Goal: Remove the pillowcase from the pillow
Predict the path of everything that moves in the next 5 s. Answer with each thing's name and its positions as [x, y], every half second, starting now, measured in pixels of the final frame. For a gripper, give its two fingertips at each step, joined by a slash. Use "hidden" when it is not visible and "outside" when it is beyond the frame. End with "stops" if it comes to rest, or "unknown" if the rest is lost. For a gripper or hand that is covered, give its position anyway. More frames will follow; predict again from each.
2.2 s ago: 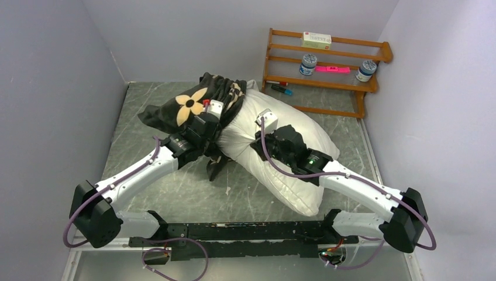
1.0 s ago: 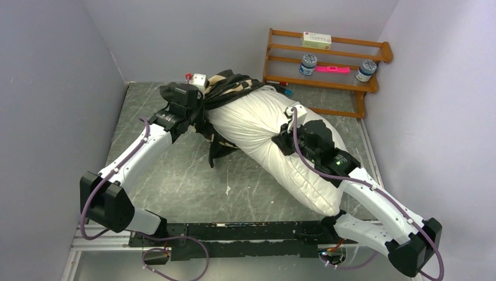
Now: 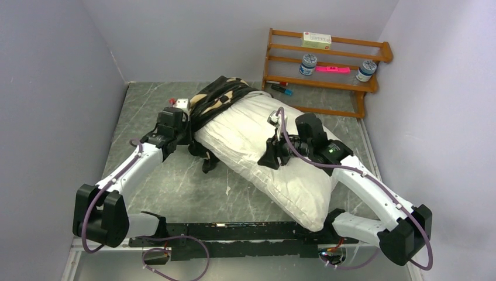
white pillow: [270, 152] [270, 152] [270, 154] [272, 158] [275, 162] [277, 163] [279, 163] [280, 164] [280, 164] [275, 164] [273, 164]
black pillowcase with tan flower pattern: [213, 112] [212, 113] [210, 115] [207, 117] [207, 119] [208, 122] [207, 123] [200, 130] [199, 131] [194, 134] [193, 135]
robot's left gripper: [188, 135]/[191, 135] [178, 137]/[191, 137] [177, 128]/[199, 130] [183, 123]/[204, 126] [203, 112]/[224, 119] [209, 113]/[228, 122] [211, 113]/[211, 113] [198, 109]/[198, 109] [197, 114]/[198, 114] [192, 118]/[195, 119] [193, 119]/[197, 120]
robot's right gripper: [258, 162]/[264, 154] [246, 143]/[256, 131] [233, 132]/[247, 117] [235, 135]/[236, 134] [236, 143]/[236, 142] [239, 145]/[239, 144] [246, 145]/[246, 144] [256, 148]/[257, 148] [257, 149]/[257, 148] [248, 153]/[254, 146] [254, 123]/[270, 112]

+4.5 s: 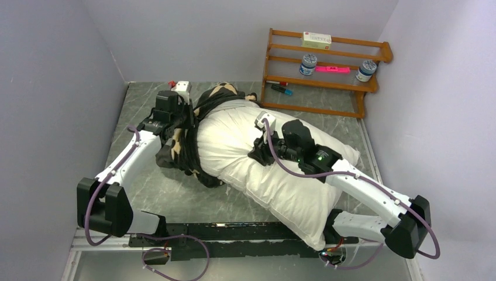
white pillow: [275, 164] [273, 164] [272, 164] [269, 166] [264, 170] [262, 173] [263, 175] [265, 176] [265, 175] [265, 172] [266, 170]
black pillowcase with tan flower pattern: [194, 134] [193, 135] [193, 135] [191, 133] [189, 133] [190, 136] [189, 140] [187, 144] [179, 153] [175, 159] [172, 161]
robot's left gripper: [193, 118]/[196, 119] [193, 119]/[197, 120] [195, 120]/[199, 121] [189, 121]/[204, 124] [202, 95]/[222, 103] [217, 106]/[233, 113] [217, 104]/[217, 104] [206, 101]/[206, 101] [185, 109]/[185, 109] [180, 114]/[183, 114] [185, 119]/[187, 119]
robot's right gripper: [249, 153]/[253, 148] [254, 126]/[269, 115] [248, 118]/[264, 112] [249, 122]/[250, 122] [239, 129]/[240, 128] [241, 131]/[241, 131] [245, 134]/[245, 133] [256, 138]/[257, 137] [261, 138]/[261, 138] [264, 133]/[265, 133] [254, 137]/[266, 128]

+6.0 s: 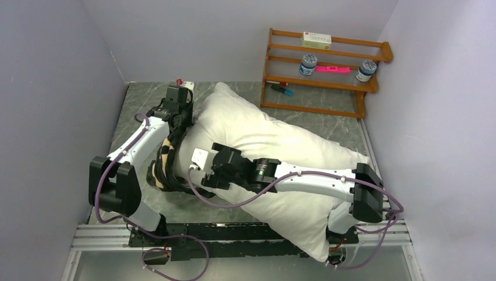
white pillow: [267, 168] [275, 166] [277, 165] [278, 164] [285, 160] [296, 154] [296, 155] [293, 156] [288, 156] [284, 157] [283, 157]
black pillowcase with tan flower pattern: [171, 162] [176, 165] [178, 163] [181, 159] [188, 156] [180, 147] [146, 147] [148, 167] [150, 171] [155, 172] [156, 172]
robot's left gripper: [188, 120]/[189, 120] [184, 113]/[199, 114] [168, 130]/[191, 129] [171, 154]/[192, 150] [177, 148]/[179, 148] [148, 117]/[149, 117] [131, 92]/[132, 92] [176, 163]/[178, 162] [184, 174]/[199, 170] [179, 145]/[199, 147] [154, 133]/[180, 137]
robot's right gripper: [216, 175]/[223, 153] [232, 152]/[232, 151] [233, 150]/[233, 149] [235, 149]/[235, 149] [255, 135]/[256, 135] [276, 126]/[277, 126] [276, 127]/[276, 127] [265, 129]/[266, 128] [250, 129]/[251, 128] [244, 134]/[259, 123] [291, 124]/[318, 122]

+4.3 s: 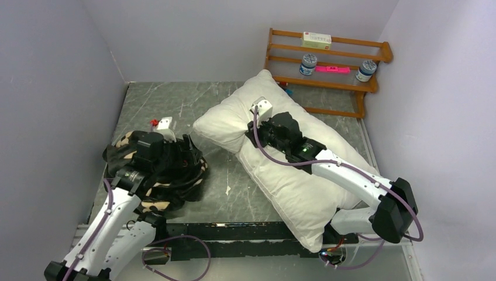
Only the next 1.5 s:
robot's left gripper: [183, 154]/[202, 153] [169, 135]/[192, 142] [133, 140]/[160, 136] [119, 155]/[145, 145]
robot's right gripper: [245, 133]/[251, 129] [265, 127]/[288, 117] [323, 131]/[350, 137] [334, 144]/[360, 151]

